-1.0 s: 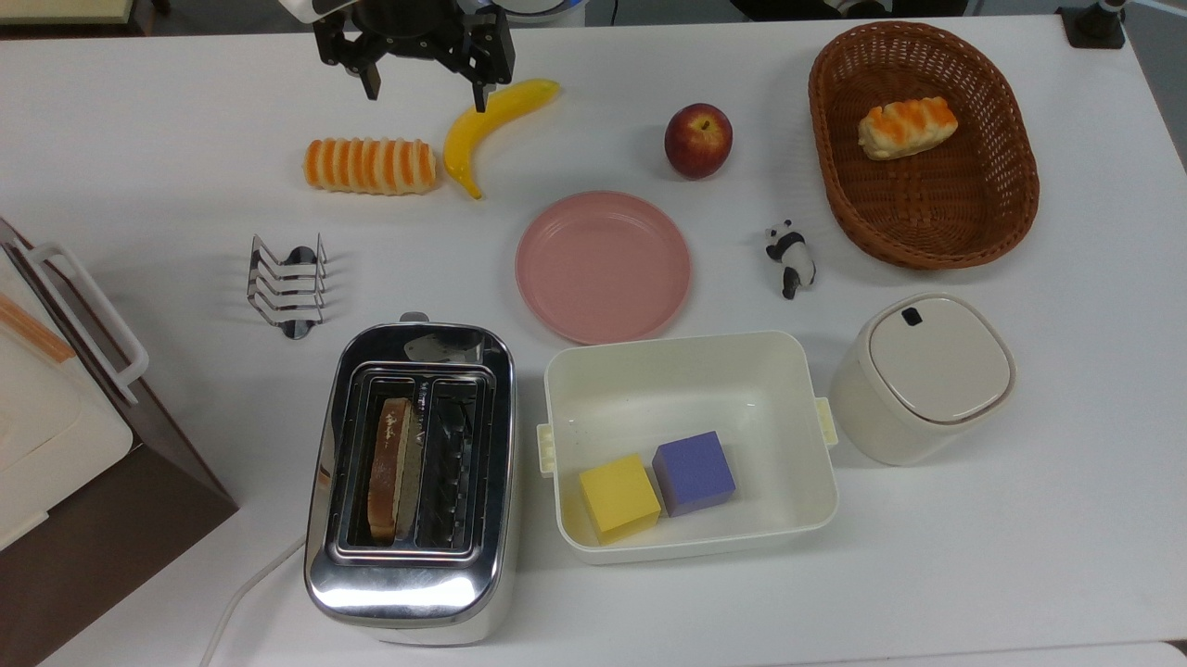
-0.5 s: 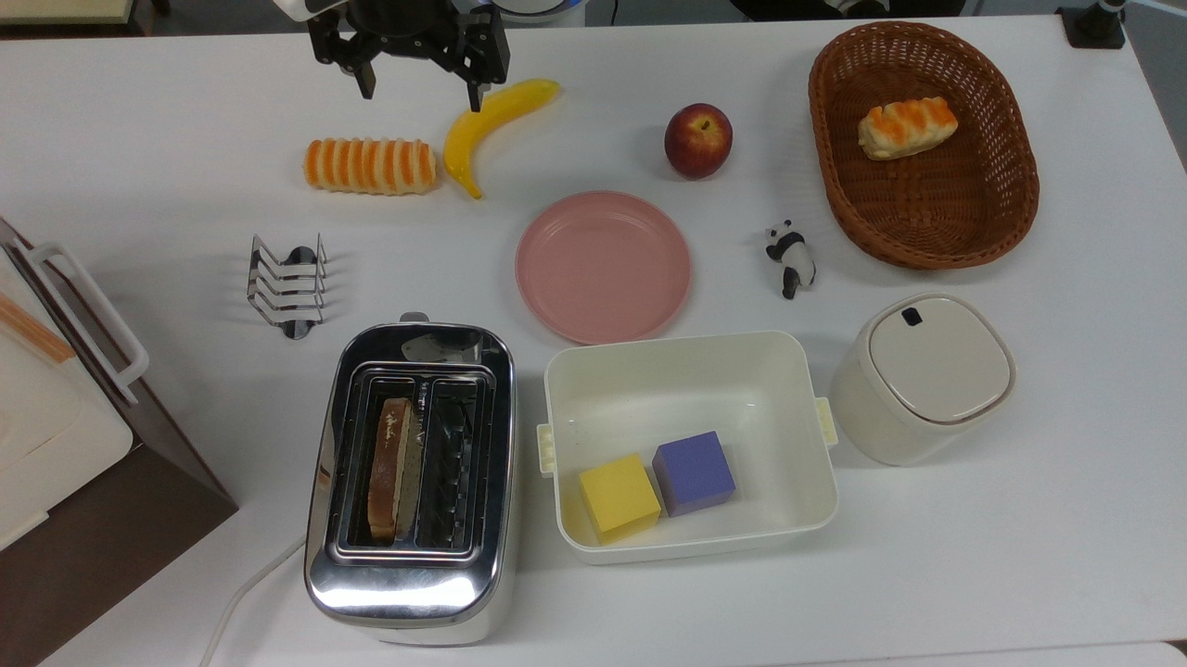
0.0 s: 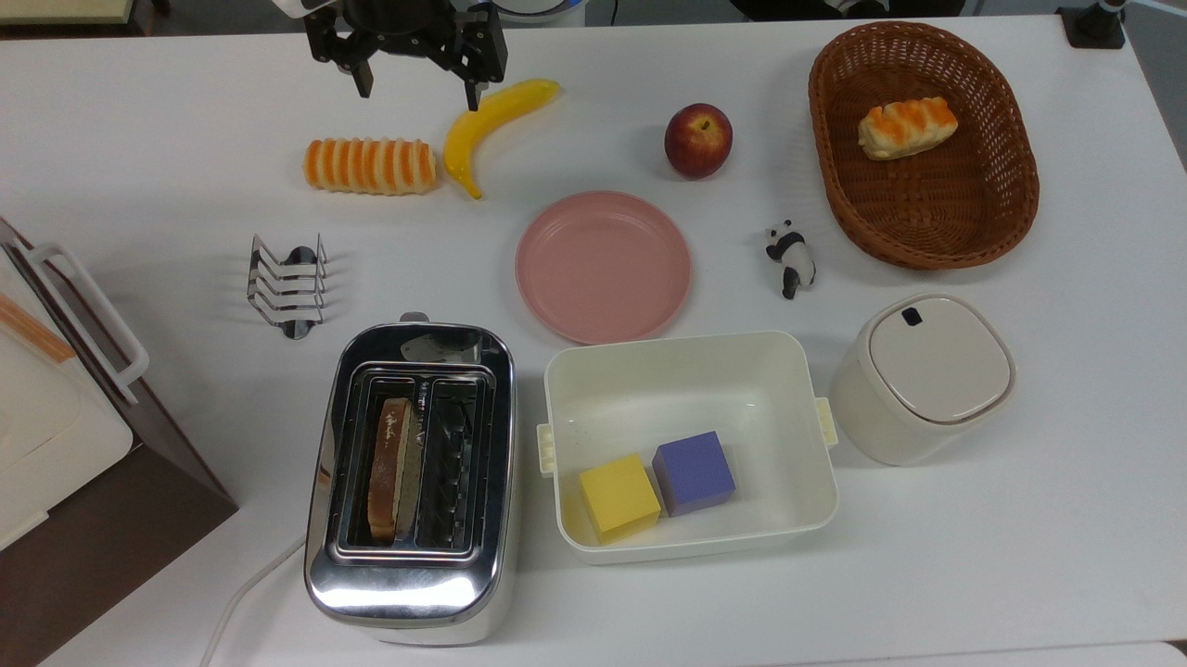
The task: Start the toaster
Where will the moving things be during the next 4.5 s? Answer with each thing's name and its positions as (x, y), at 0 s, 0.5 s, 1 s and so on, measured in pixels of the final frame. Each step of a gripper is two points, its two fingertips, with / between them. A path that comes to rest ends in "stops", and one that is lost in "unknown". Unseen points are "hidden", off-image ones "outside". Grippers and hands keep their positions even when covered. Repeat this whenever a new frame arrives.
gripper: (373, 91)/(471, 103) (373, 91)/(472, 100) (373, 90)/(472, 95) (383, 98)/(462, 95) (418, 170)/(419, 170) (412, 274)/(413, 274) (418, 347)/(418, 347) (415, 351)/(416, 351) (394, 188)/(402, 188) (364, 110)/(450, 113)

